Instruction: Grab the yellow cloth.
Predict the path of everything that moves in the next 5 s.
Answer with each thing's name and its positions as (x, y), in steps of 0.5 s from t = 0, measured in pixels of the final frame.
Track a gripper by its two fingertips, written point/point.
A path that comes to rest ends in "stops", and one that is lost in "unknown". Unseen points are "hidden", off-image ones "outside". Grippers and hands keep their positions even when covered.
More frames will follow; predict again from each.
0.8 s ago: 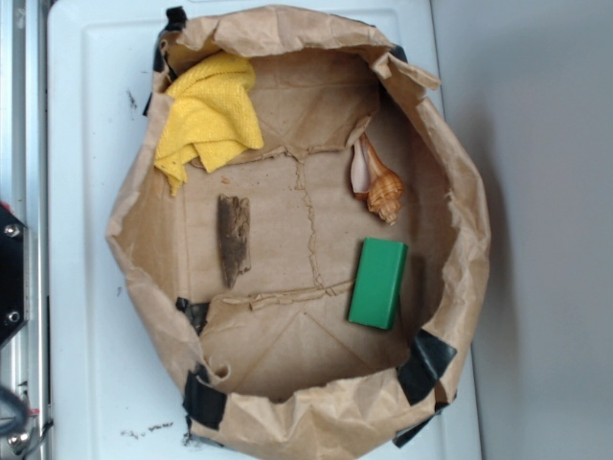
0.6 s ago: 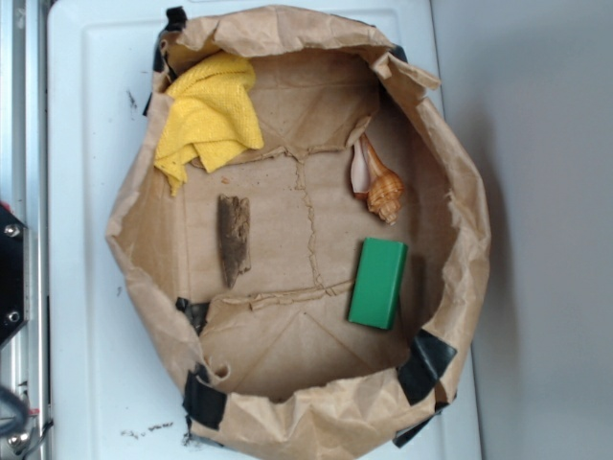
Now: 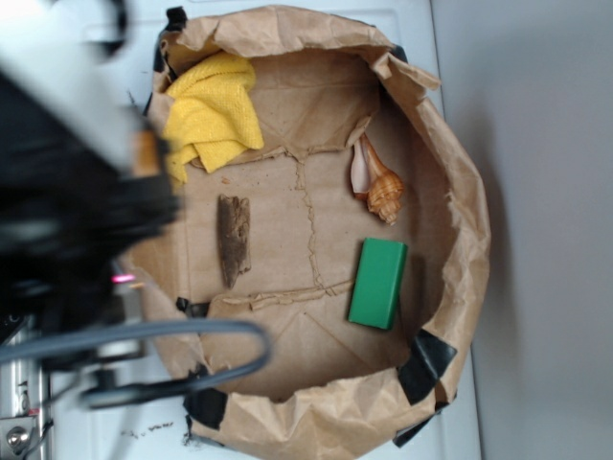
yellow cloth: (209, 117) (209, 117) (209, 117) (209, 117) (209, 117) (208, 118) (207, 120) (206, 123) (205, 127) (207, 138) (210, 153)
black robot gripper: (19, 196)/(129, 211) (206, 164)/(316, 181) (208, 160)/(315, 177) (214, 153)/(312, 171) (222, 145)/(309, 164) (225, 138)/(301, 157) (208, 136)/(273, 154) (196, 134)/(248, 150) (205, 133)/(232, 141) (207, 134)/(225, 139) (204, 137)/(223, 142)

